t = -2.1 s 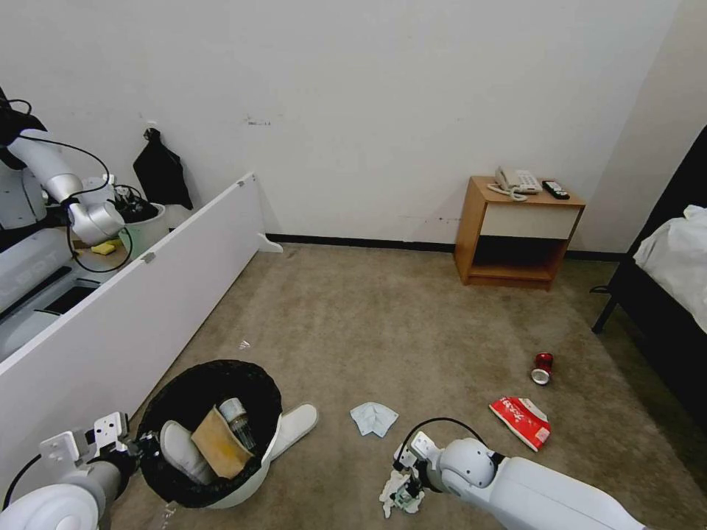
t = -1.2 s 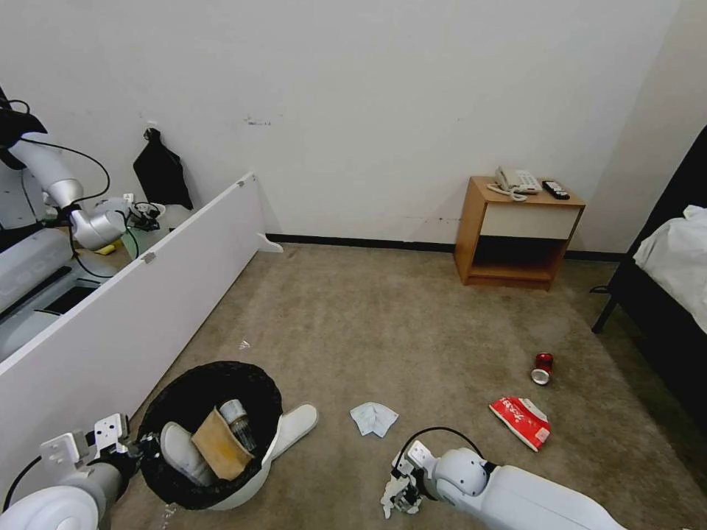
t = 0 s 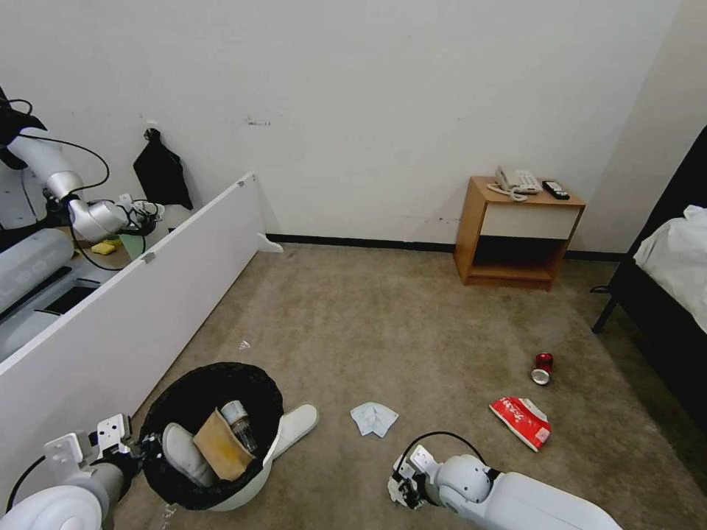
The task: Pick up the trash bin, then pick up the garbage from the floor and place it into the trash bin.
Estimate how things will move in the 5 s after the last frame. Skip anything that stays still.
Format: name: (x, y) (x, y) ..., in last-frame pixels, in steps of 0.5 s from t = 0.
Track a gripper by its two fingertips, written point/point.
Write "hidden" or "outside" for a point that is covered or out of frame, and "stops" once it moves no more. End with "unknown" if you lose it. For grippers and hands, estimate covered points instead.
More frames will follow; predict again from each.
white trash bin with black liner: (212, 437) (214, 435) (218, 433) (224, 429) (228, 426) (229, 422) (228, 421) (228, 421) (228, 422) (227, 423) (221, 424)
crumpled white tissue: (403, 489) (400, 439) (376, 382) (319, 317) (274, 295) (245, 338) (218, 378) (220, 402) (234, 426) (244, 451) (236, 460)
robot's left gripper: (159, 434)/(160, 434) (160, 434)/(161, 434) (166, 431)/(167, 430) (171, 428)/(172, 428) (177, 420)/(178, 420) stops
robot's right gripper: (402, 490)/(402, 490) (401, 478)/(401, 478) (394, 382)/(394, 382) (365, 279)/(365, 279) (267, 302)/(266, 302) (251, 335)/(251, 335) (221, 375)/(221, 375) (220, 397)/(220, 397) (240, 406)/(233, 415) (258, 384)/(230, 420) (260, 335)/(218, 380)

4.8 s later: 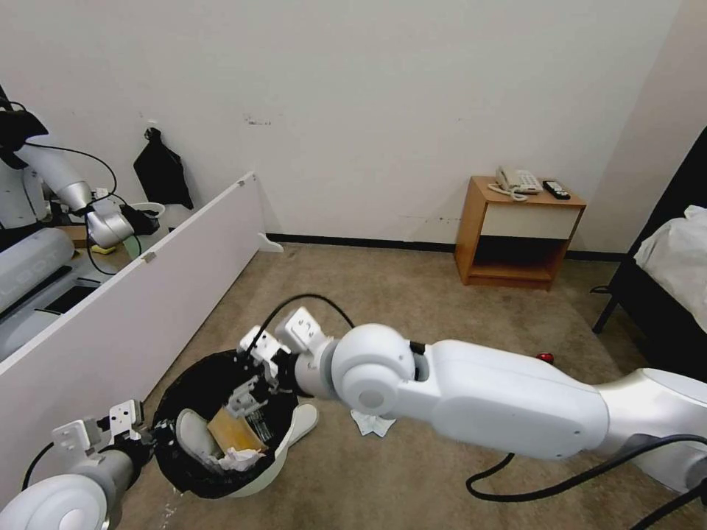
white trash bin with black liner: (225, 424) (215, 425) (206, 428) (198, 436) stops
crumpled white tissue: (240, 460) (230, 459) (223, 462) (216, 470) (215, 477) stops
pale blue paper wrapper: (373, 418) (373, 418) (373, 418) (373, 418) (373, 418) (373, 418) (377, 419) (393, 421) (408, 424) (421, 428) (424, 428)
robot's left gripper: (174, 420)/(175, 420) (167, 421)/(168, 420) (153, 426)/(154, 425) (141, 433)/(142, 432) (137, 441)/(138, 441) (138, 437)/(139, 437) (140, 437)/(141, 437) (137, 438)/(139, 437) stops
robot's right gripper: (260, 361)/(221, 407) (326, 254)/(279, 284) (489, 121)/(434, 127) (682, 153)/(610, 151) outside/(643, 235) outside/(636, 255) outside/(635, 256) outside/(631, 257) outside/(629, 259) (702, 263)/(624, 257) (692, 263)/(617, 257)

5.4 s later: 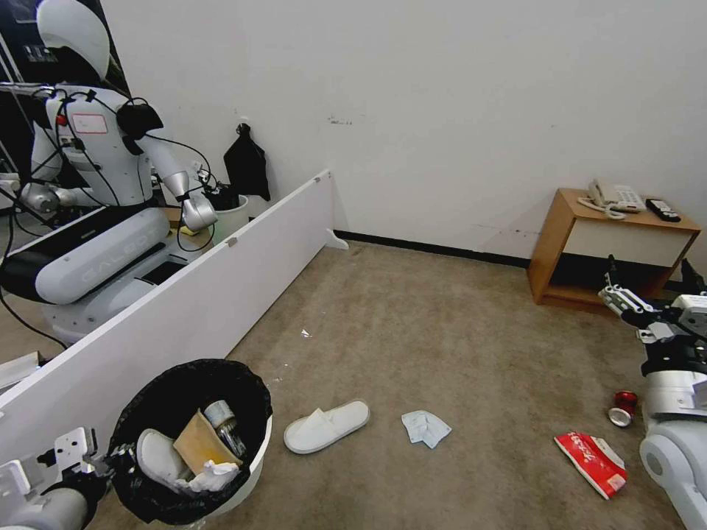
pale blue paper wrapper: (424, 428) (426, 436) (428, 443) (428, 445) (430, 446) (433, 447) (439, 448) (441, 449) (443, 450) (453, 454) (458, 460)

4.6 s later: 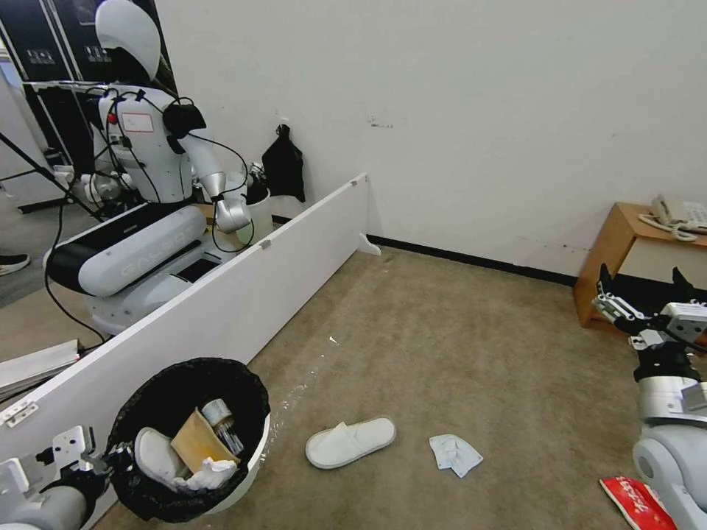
pale blue paper wrapper: (455, 455) (458, 462) (458, 463) (458, 463) (458, 463) (458, 463) (458, 463) (458, 463) (458, 463) (455, 460) (470, 454)
robot's left gripper: (131, 441)/(132, 441) (132, 441)/(133, 440) (134, 440)/(135, 440) (139, 438)/(141, 438) (147, 437)/(148, 437) (144, 440)/(145, 440) (142, 444)/(143, 443) (137, 446)/(138, 446) stops
robot's right gripper: (678, 273)/(606, 268) (677, 277)/(606, 271) (665, 279)/(595, 276) (564, 372)/(515, 382) (533, 432)/(493, 452) (499, 452)/(461, 468) (486, 459)/(449, 472) (485, 460)/(448, 469) (471, 451)/(435, 457) (459, 459)/(435, 463) (474, 461)/(465, 463)

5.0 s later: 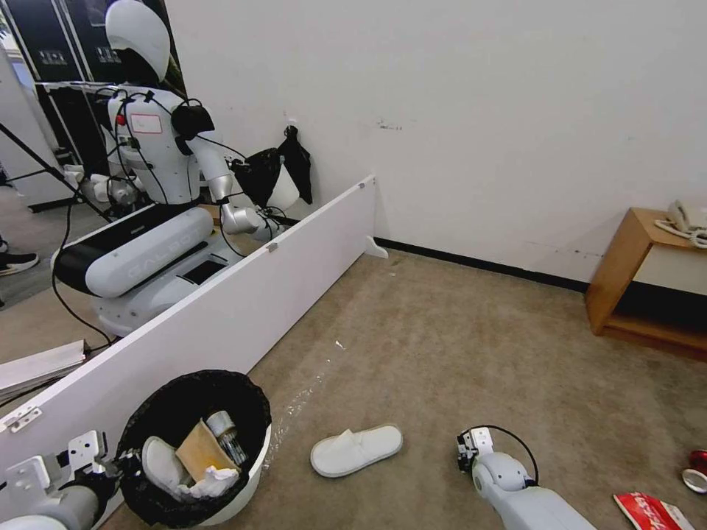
white trash bin with black liner: (196, 448) (198, 447) (207, 439) (215, 433) (221, 428) (225, 425) (225, 422) (224, 424) (223, 425) (222, 425) (213, 426)
crumpled white tissue: (214, 483) (217, 481) (225, 475) (233, 469) (238, 466) (242, 462) (242, 461) (241, 463) (240, 464) (239, 464) (228, 466)
pale blue paper wrapper: (470, 454) (484, 448) (443, 375) (356, 339) (262, 357) (192, 378) (218, 391) (238, 395) (250, 393) (251, 425) (242, 426)
robot's left gripper: (138, 449)/(139, 449) (138, 449)/(139, 448) (149, 443)/(150, 443) (163, 429)/(164, 429) (172, 424)/(173, 423) (172, 416)/(173, 416) (172, 415)/(173, 414) (171, 417)/(172, 417) (168, 419)/(169, 419) (169, 419)/(170, 418) (163, 418)/(164, 418)
robot's right gripper: (474, 461)/(465, 463) (494, 474)/(493, 474) (472, 414)/(472, 414) (342, 297)/(341, 297) (206, 333)/(206, 333) (197, 385)/(197, 385) (224, 401)/(224, 401) (249, 403)/(235, 414) (262, 372)/(221, 403) (251, 376)/(201, 416) (275, 328)/(223, 361)

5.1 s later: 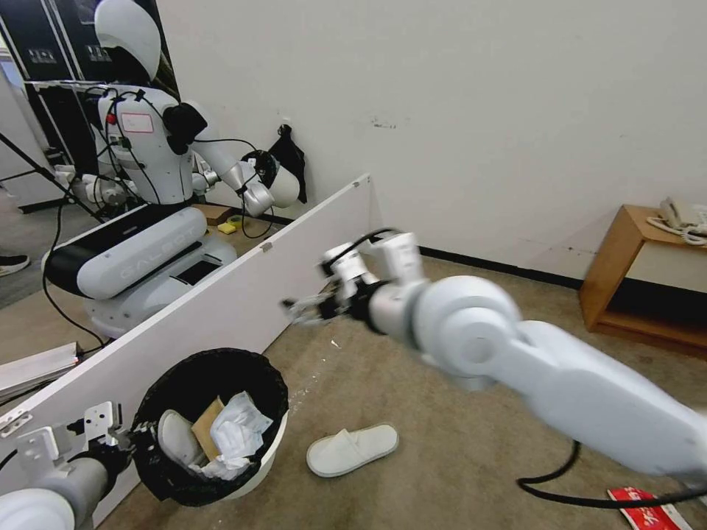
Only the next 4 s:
robot's right gripper: (316, 295)/(266, 320) (438, 269)/(390, 284) (459, 322)/(420, 344) (413, 362)/(391, 397) (381, 364)/(371, 404) (361, 373)/(350, 411) (337, 395)/(327, 436) (336, 424)/(328, 469) (357, 434)/(347, 478)

